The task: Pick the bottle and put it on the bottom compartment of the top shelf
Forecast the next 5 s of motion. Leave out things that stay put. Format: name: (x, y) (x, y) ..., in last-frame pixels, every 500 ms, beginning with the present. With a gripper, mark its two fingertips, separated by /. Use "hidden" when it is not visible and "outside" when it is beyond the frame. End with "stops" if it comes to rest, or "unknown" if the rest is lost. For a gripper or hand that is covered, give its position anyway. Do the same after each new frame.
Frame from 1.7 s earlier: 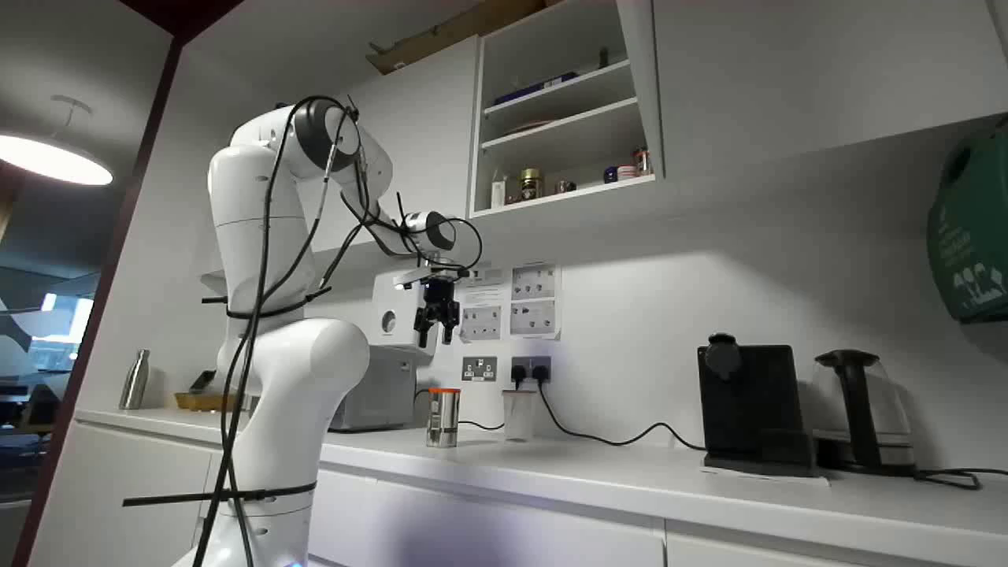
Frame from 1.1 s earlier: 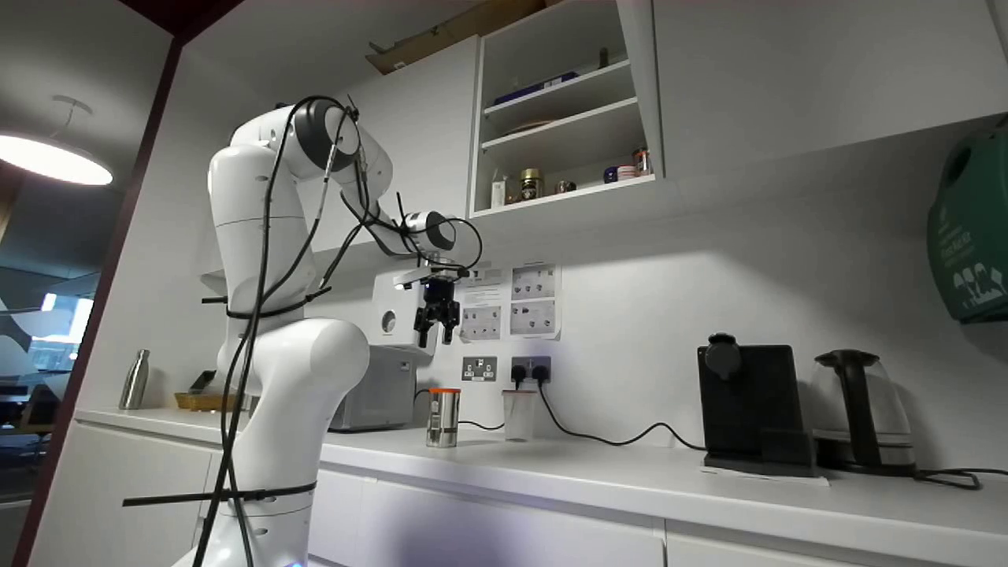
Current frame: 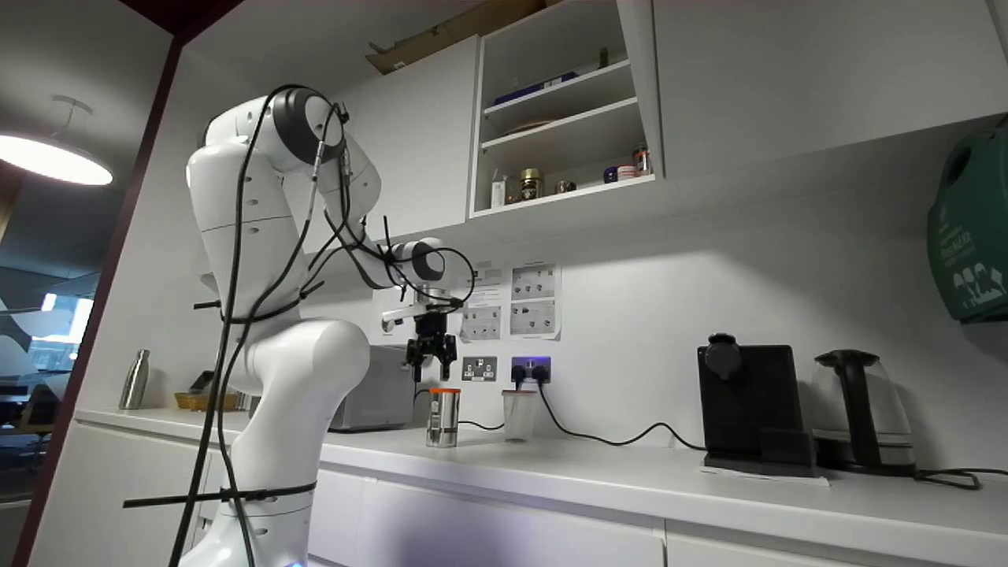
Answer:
metal canister with orange lid: (443, 417) (443, 417) (443, 417) (443, 417) (443, 417) (443, 417) (443, 417) (448, 418) (456, 419) (465, 419) (475, 419)
gripper: (445, 382)/(419, 383) (445, 385)/(419, 386) (445, 391)/(418, 392) (447, 405)/(422, 404) (448, 401)/(425, 399) (446, 401)/(424, 400) (449, 401)/(427, 400) (455, 410)/(432, 410) (464, 404)/(442, 406) (472, 397)/(450, 398) (481, 401)/(460, 404)

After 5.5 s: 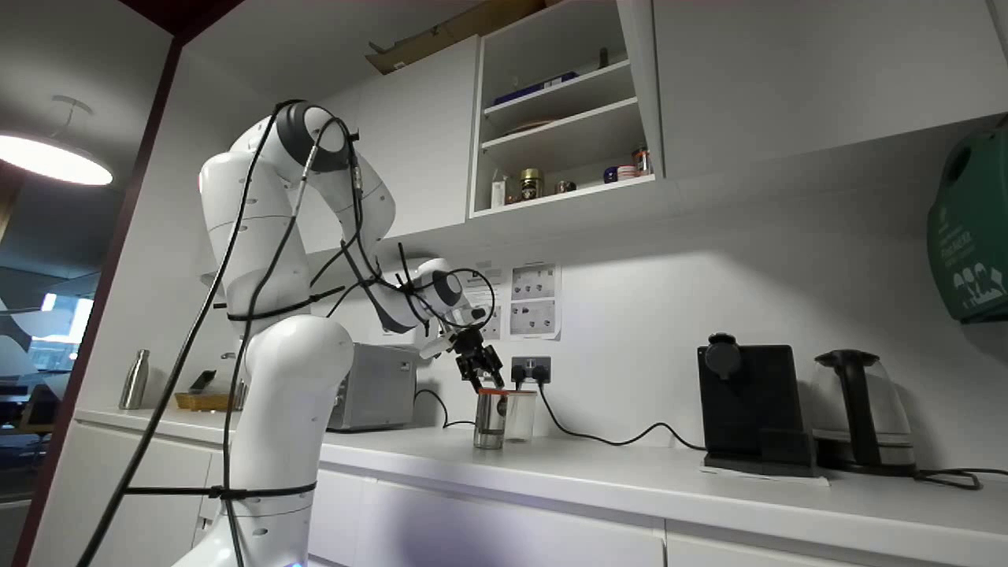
gripper: (501, 388)/(482, 392) (506, 390)/(487, 394) (488, 398)/(468, 399) (488, 407)/(468, 409) (489, 415)/(468, 418) (494, 400)/(475, 404) (500, 394)/(482, 402) (492, 420)/(473, 427) (494, 408)/(476, 415) (497, 408)/(480, 414) (496, 427)/(478, 431)

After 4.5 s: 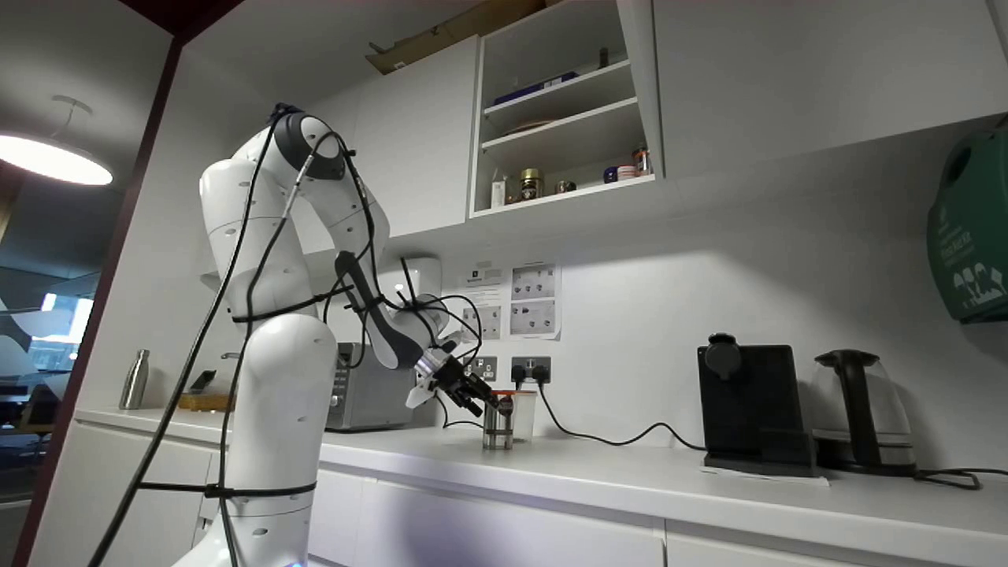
gripper: (497, 409)/(480, 414) (496, 427)/(478, 431) (496, 429)/(479, 433) (497, 424)/(480, 429) (494, 433)/(478, 436) (496, 444)/(480, 446) (505, 443)/(489, 446) (510, 443)/(494, 445) (514, 440)/(498, 444) stops

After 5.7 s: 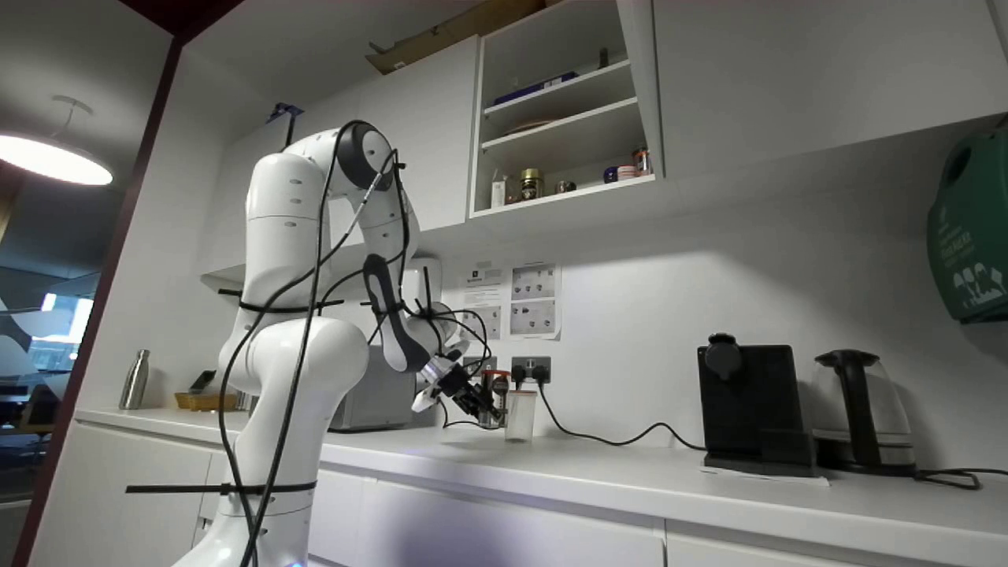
metal canister with orange lid: (493, 398) (489, 369) (479, 340) (472, 316) (469, 294) (468, 288) (479, 260) (488, 235) (494, 213) (499, 193) (504, 174)
gripper: (499, 420)/(486, 423) (500, 384)/(487, 389) (488, 363)/(474, 370) (477, 322)/(465, 330) (477, 304)/(464, 313) (477, 304)/(464, 313) (490, 276)/(479, 285) (501, 249)/(491, 259) (504, 223)/(494, 233) (512, 197)/(504, 209) (520, 181)/(513, 194)

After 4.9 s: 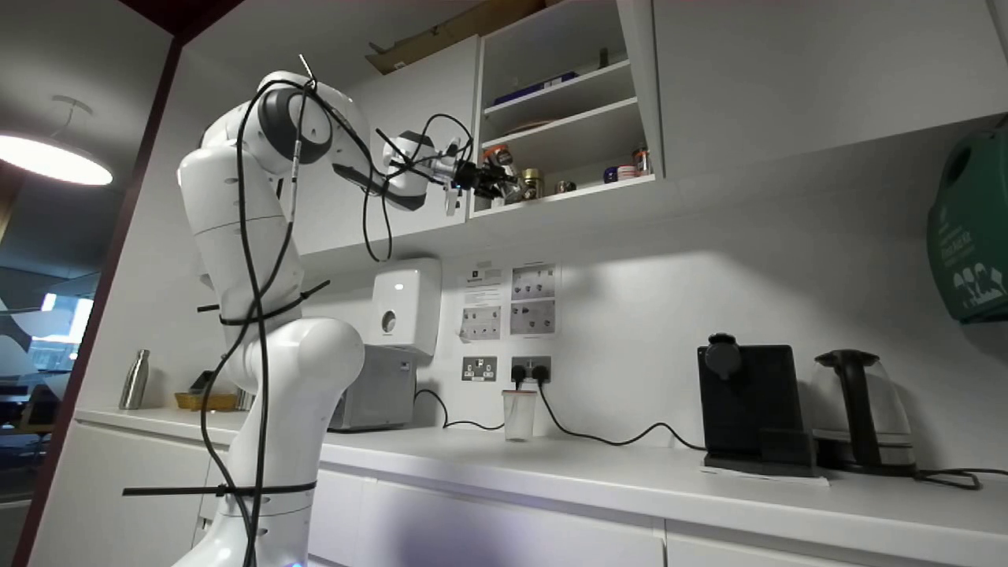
metal canister with orange lid: (504, 175) (507, 172) (509, 168) (517, 162) (529, 154) (533, 156) (537, 161) (542, 167) stops
gripper: (519, 183)/(512, 196) (522, 174)/(515, 187) (522, 174)/(515, 188) (534, 173)/(527, 187) (543, 163)/(537, 178) (545, 165)/(539, 179) (548, 170)/(541, 183) (553, 176)/(546, 189) stops

